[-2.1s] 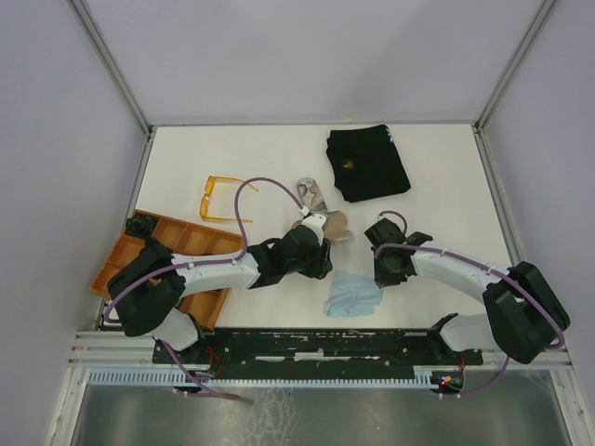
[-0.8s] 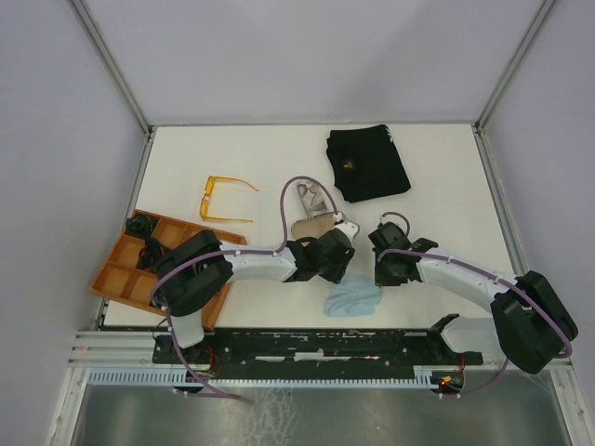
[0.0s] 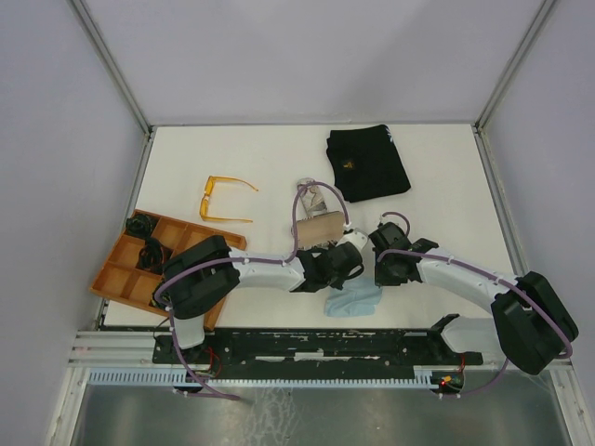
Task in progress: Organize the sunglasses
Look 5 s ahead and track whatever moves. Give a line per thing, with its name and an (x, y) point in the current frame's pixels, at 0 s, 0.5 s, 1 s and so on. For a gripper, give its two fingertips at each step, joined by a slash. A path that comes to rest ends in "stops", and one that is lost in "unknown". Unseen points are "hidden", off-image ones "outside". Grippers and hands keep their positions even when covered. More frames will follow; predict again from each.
light blue cleaning cloth: (353, 295) (352, 295) (345, 293) (344, 289) (343, 284) (342, 282) (342, 284) (342, 287) stops
robot's left gripper: (337, 272)/(343, 276) (341, 275)/(341, 275) (323, 271)/(323, 271) (320, 262)/(320, 262) (323, 259)/(323, 259) (324, 265)/(324, 265) (322, 270)/(322, 270) (325, 279)/(325, 279) (325, 282)/(325, 282) (325, 286)/(325, 286) (322, 288)/(324, 290)
robot's right gripper: (380, 283)/(380, 283) (377, 282)/(377, 282) (365, 271)/(365, 271) (362, 260)/(362, 260) (364, 255)/(364, 255) (364, 263)/(364, 263) (363, 268)/(363, 268) (365, 273)/(365, 273) (365, 276)/(365, 276) (365, 280)/(365, 280) (365, 285)/(365, 285)

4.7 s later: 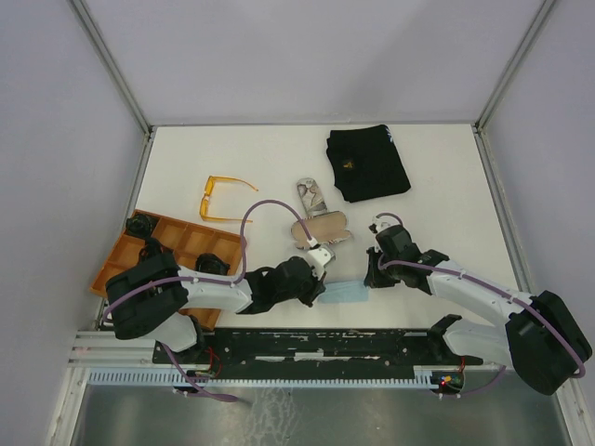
robot's left gripper: (324, 288)/(324, 288) (322, 288)/(324, 290) (319, 289)/(321, 292) (318, 284)/(320, 286) (317, 282)/(320, 284) (311, 275)/(314, 277) (296, 274)/(300, 275) stops
robot's right gripper: (365, 282)/(365, 282) (364, 288)/(365, 288) (366, 294)/(366, 294) (367, 297)/(367, 297) (365, 293)/(367, 293) (360, 285)/(367, 284) (335, 281)/(342, 279) (332, 285)/(338, 282) (332, 289)/(336, 287) stops

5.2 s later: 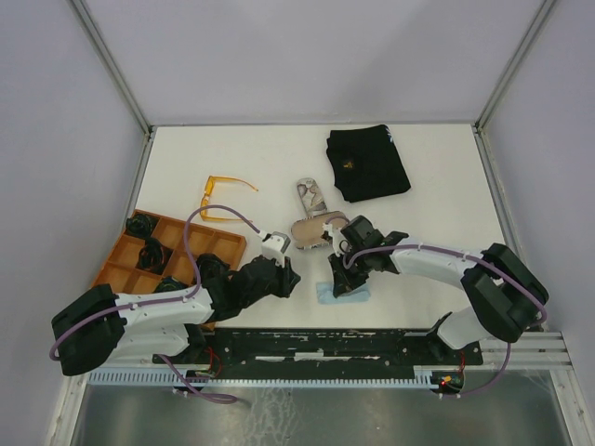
robot's left gripper: (296, 275)/(299, 276) (296, 275)/(299, 276) (296, 275)/(299, 276) (303, 278)/(307, 280) (317, 287)/(324, 289) (312, 284)/(320, 286) (315, 287)/(324, 289) (320, 287)/(322, 287) stops
robot's right gripper: (334, 295)/(335, 294) (335, 302)/(336, 301) (333, 313)/(336, 310) (352, 279)/(363, 277) (367, 279)/(381, 277) (368, 279)/(381, 278) (368, 280)/(381, 279) (368, 281)/(381, 280) (363, 284)/(375, 283) (361, 284)/(369, 283) (360, 282)/(363, 281)

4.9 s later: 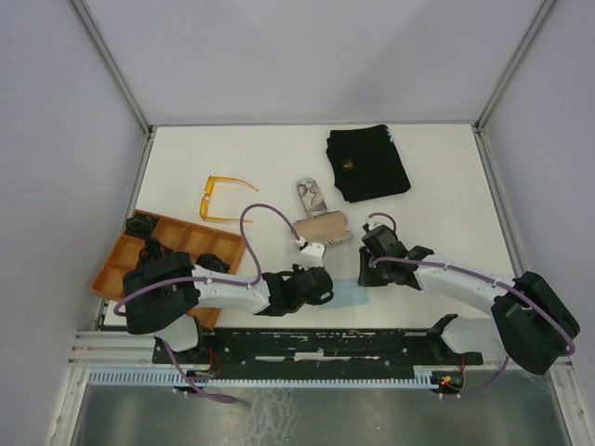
light blue cleaning cloth: (342, 294) (342, 294) (342, 289) (338, 282) (328, 260) (325, 240) (322, 231) stops
robot's left gripper: (319, 287)/(319, 287) (319, 287)/(319, 287) (322, 283)/(322, 283) (315, 278)/(315, 278) (303, 257)/(303, 257) (304, 236)/(304, 236) (300, 226)/(300, 226) (301, 226)/(301, 226) (299, 225)/(299, 225) stops
robot's right gripper: (359, 282)/(364, 281) (363, 282)/(363, 282) (362, 276)/(362, 276) (360, 269)/(360, 269) (348, 246)/(348, 246) (341, 221)/(341, 221) (339, 216)/(339, 216) stops

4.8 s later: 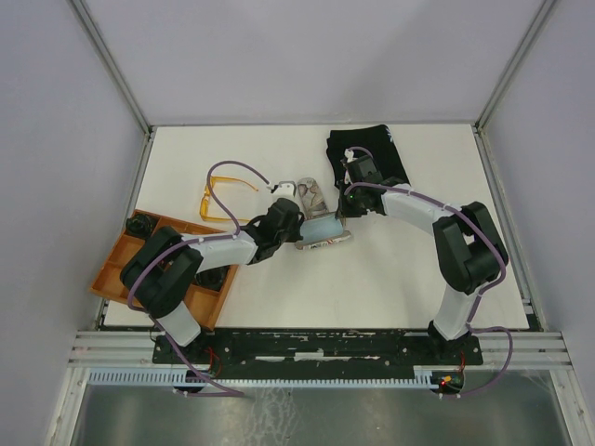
light blue cleaning cloth: (322, 229) (321, 228) (320, 227) (318, 227) (317, 227) (317, 228) (316, 229) (316, 230) (315, 234) (314, 237) (314, 239)
open glasses case with tan lining: (323, 231) (321, 230) (320, 230) (318, 229) (317, 229) (316, 230) (315, 231) (314, 232) (312, 235) (310, 239) (310, 240)
robot's left gripper: (297, 226)/(298, 226) (293, 226)/(301, 226) (290, 225)/(301, 225) (288, 221)/(302, 221) (279, 220)/(293, 220) (265, 233)/(278, 232) (256, 237)/(270, 237) (254, 237)/(269, 236) (250, 238)/(265, 237) (230, 205)/(246, 200) (219, 214)/(235, 200)
robot's right gripper: (338, 215)/(338, 215) (338, 215)/(338, 215) (335, 214)/(340, 214) (337, 207)/(344, 207) (333, 198)/(340, 198) (334, 204)/(340, 203) (335, 208)/(340, 207) (337, 222)/(342, 221) (337, 238)/(342, 237) (342, 241)/(348, 241) (354, 245)/(361, 244)

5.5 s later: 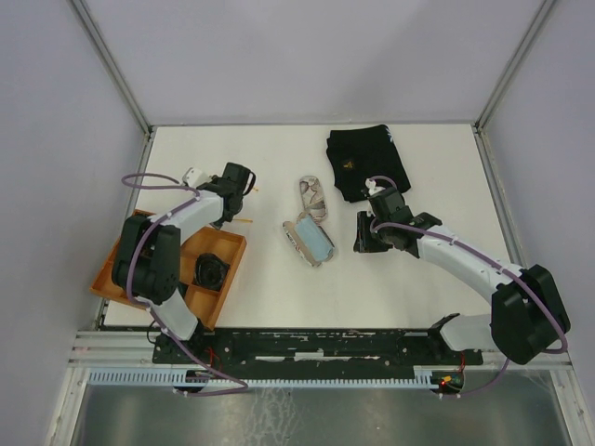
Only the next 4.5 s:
orange sunglasses: (226, 199) (226, 198) (230, 196) (235, 188) (241, 172) (291, 207) (342, 241) (384, 272) (378, 275) (375, 273)
robot's left gripper: (214, 220)/(226, 203) (215, 223)/(225, 208) (218, 220)/(224, 212) (220, 213)/(220, 213) (221, 187)/(221, 187) (293, 199)/(293, 199) (371, 236)/(371, 236) (370, 249)/(370, 249) (365, 249)/(366, 252) (354, 243)/(359, 251)
robot's right gripper: (355, 248)/(363, 247) (355, 247)/(363, 247) (356, 247)/(363, 247) (360, 244)/(367, 243) (374, 232)/(382, 232) (409, 223)/(418, 222) (437, 224)/(449, 223) (434, 237)/(446, 237) (421, 248)/(434, 249) (418, 254)/(431, 255)

